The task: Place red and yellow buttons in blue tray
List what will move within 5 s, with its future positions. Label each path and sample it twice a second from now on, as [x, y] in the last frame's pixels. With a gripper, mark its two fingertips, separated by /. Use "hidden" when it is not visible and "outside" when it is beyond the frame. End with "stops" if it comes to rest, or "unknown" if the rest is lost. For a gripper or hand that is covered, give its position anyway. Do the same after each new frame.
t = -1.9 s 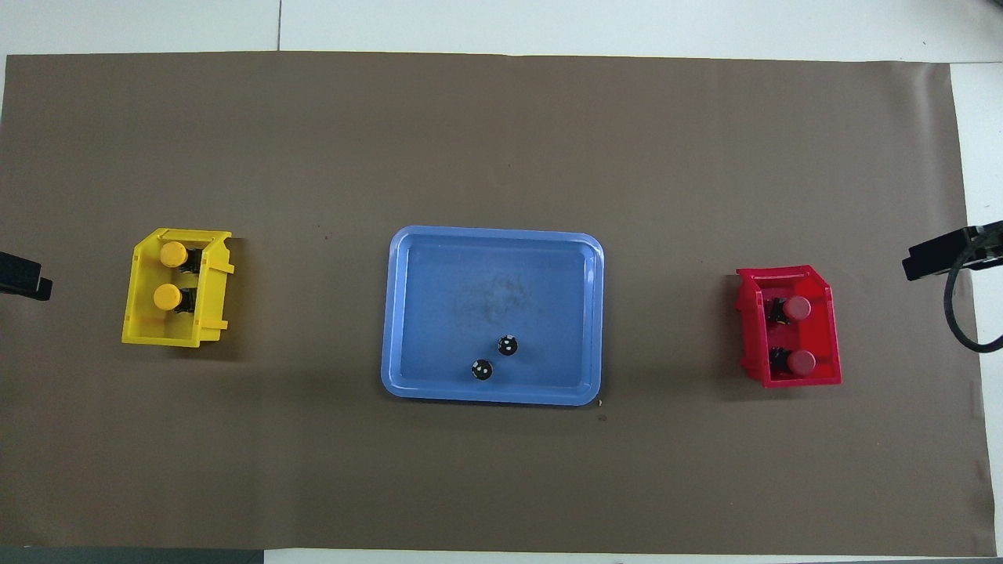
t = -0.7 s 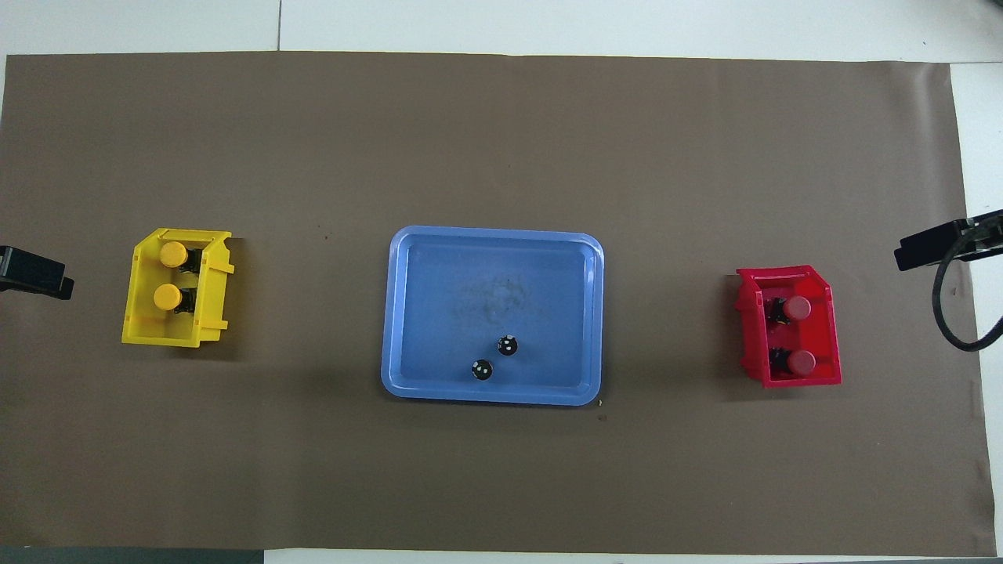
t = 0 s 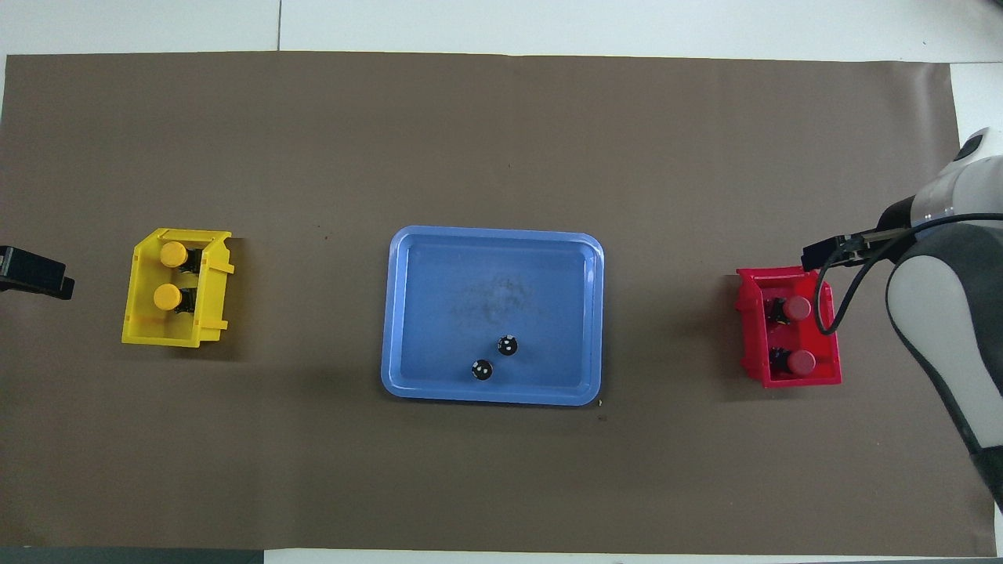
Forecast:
red push button: [790, 309] [790, 309] [790, 309] [790, 309] [790, 309] [790, 308] [799, 288] [725, 248] [577, 252] hidden hidden
robot's left gripper: [61, 288]/outside [54, 288]/outside [52, 288]/outside [54, 288]/outside [57, 281]/outside [84, 268]/[6, 267] [139, 250]/[75, 252] [171, 234]/[115, 239] [171, 237]/[126, 241] [181, 242]/[137, 246] [197, 250]/[155, 254]
robot's right gripper: [877, 252]/[812, 262] [831, 279]/[783, 285] [824, 290]/[779, 295] [815, 295]/[774, 300] [809, 302]/[770, 307] [799, 305]/[775, 308] [818, 287]/[792, 291] [749, 235]/[720, 240] [581, 247]/[553, 247] [542, 260]/[516, 258] [535, 272]/[509, 270]

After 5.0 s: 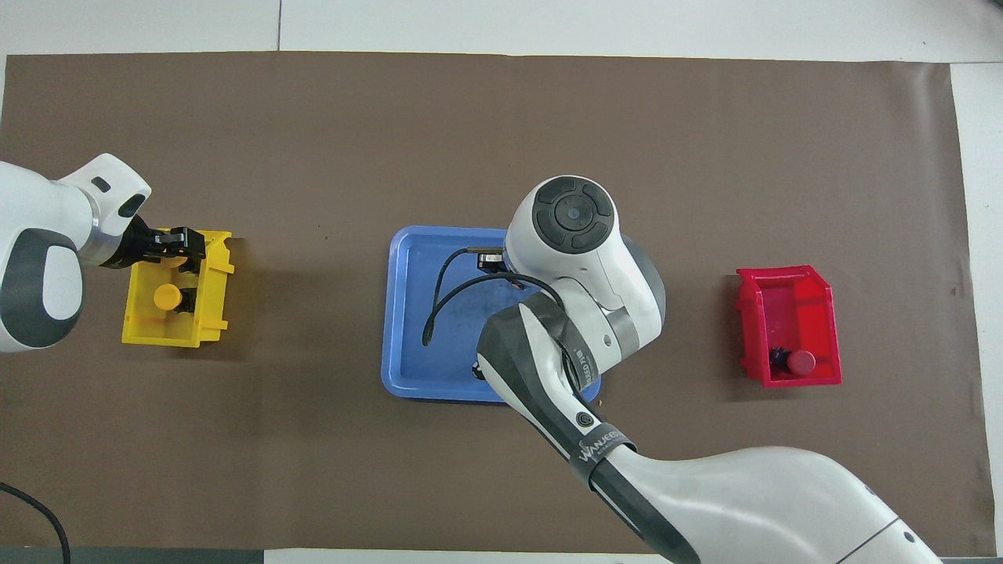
yellow push button: [180, 255] [180, 255] [180, 255] [180, 255] [180, 255] [180, 255] [178, 253] [190, 241] [350, 256] [439, 270] [456, 277]
robot's left gripper: [197, 250]/[155, 254] [195, 249]/[152, 254] [194, 249]/[151, 254] [192, 248]/[149, 253] [189, 247]/[147, 252] [186, 250]/[152, 255] [179, 246]/[154, 250] [196, 223]/[166, 230] [369, 243]/[341, 250] [446, 256]/[420, 263] [462, 262]/[438, 269]
robot's right gripper: [535, 272]/[509, 270] [538, 278]/[513, 276] [556, 273]/[500, 269] [694, 235]/[630, 236] [836, 270]/[778, 277] [840, 321]/[794, 327] [821, 336]/[778, 343] [816, 346]/[777, 353] [813, 352]/[778, 359] stops

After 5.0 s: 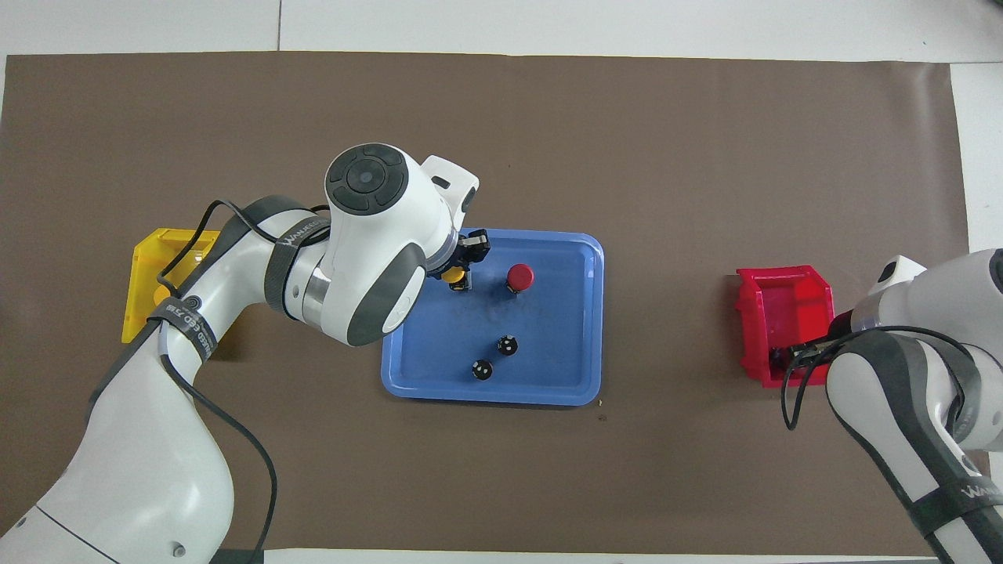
red push button: [795, 362] [795, 359] [813, 330] [710, 275] [596, 254] [575, 259] stops
robot's left gripper: [462, 262]/[438, 269] [471, 260]/[444, 269] [473, 258]/[442, 268] [421, 233]/[361, 250] [217, 206]/[149, 217] [122, 252]/[55, 261] [152, 276]/[101, 282] [171, 282]/[121, 288] [175, 286]/[128, 293] [177, 286]/[134, 293] [184, 291]/[143, 298]
robot's right gripper: [812, 357]/[784, 362] [811, 356]/[787, 361] [835, 326]/[809, 332] [748, 274]/[719, 276] [613, 250]/[586, 248] [590, 255]/[564, 253] [592, 268]/[567, 266] [598, 269]/[562, 266] [639, 242]/[580, 233] [778, 221]/[704, 218] [938, 225]/[851, 215]

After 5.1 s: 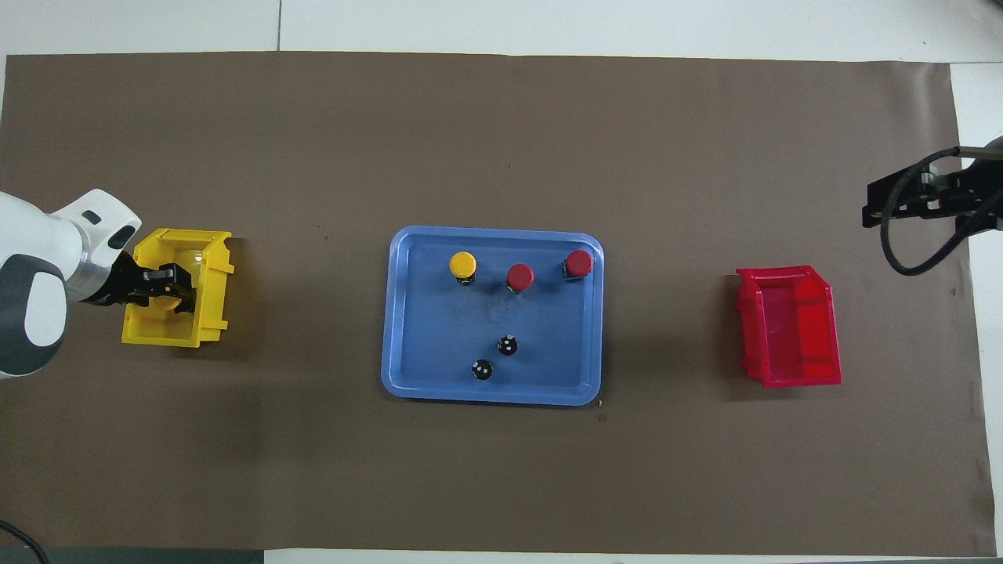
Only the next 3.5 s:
yellow push button: [174, 298] [173, 294] [166, 268] [244, 251] [377, 272] [412, 280] [420, 281] [420, 279]
robot's left gripper: [184, 291]/[143, 298] [178, 292]/[152, 296] [136, 247]/[105, 251] [268, 234]/[238, 238] [393, 262]/[366, 268] [424, 270]/[399, 274] [431, 269]/[399, 275] [427, 256]/[370, 266]
robot's right gripper: [955, 226]/[867, 217] [949, 234]/[863, 228] [946, 255]/[861, 250] [953, 250]/[868, 245] stops

